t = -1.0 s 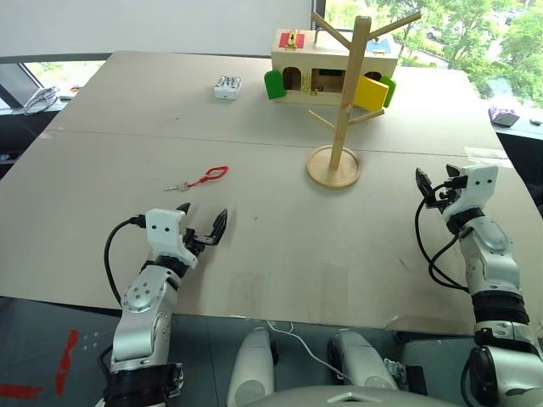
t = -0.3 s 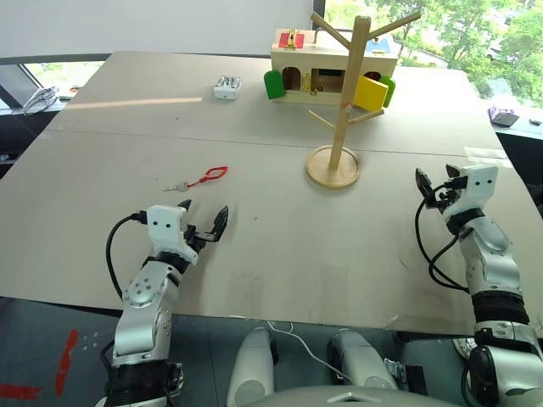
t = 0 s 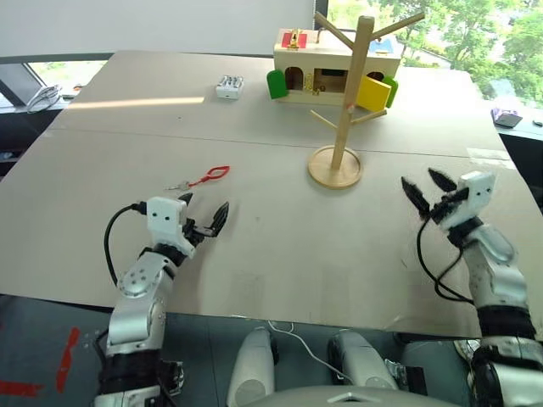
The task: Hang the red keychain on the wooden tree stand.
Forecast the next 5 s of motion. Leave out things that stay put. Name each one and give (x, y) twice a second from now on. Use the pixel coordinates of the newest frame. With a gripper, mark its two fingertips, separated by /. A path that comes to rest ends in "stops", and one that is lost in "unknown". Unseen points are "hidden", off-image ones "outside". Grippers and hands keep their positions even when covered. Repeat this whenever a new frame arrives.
red keychain with key: (199, 179) (199, 179) (199, 179) (199, 179) (225, 180) (264, 161) (309, 140) (337, 120) (346, 125) (350, 128) (347, 131)
left gripper: (193, 193)/(228, 202) (192, 165)/(220, 180) (199, 171)/(223, 188) (206, 176)/(216, 183) (228, 178)/(232, 182) (264, 161)/(268, 164) (305, 138)/(310, 142) (333, 120)/(338, 123) (342, 124)/(346, 127) (350, 128)/(355, 131) (330, 112)/(368, 137)
right gripper: (401, 176)/(428, 168) (381, 259)/(391, 228) (378, 253)/(389, 222) (378, 251)/(390, 221) (389, 244)/(403, 212) (420, 218)/(436, 187) (441, 201)/(457, 169) (446, 196)/(462, 163) (449, 192)/(466, 159) (448, 194)/(466, 161) (446, 198)/(464, 165)

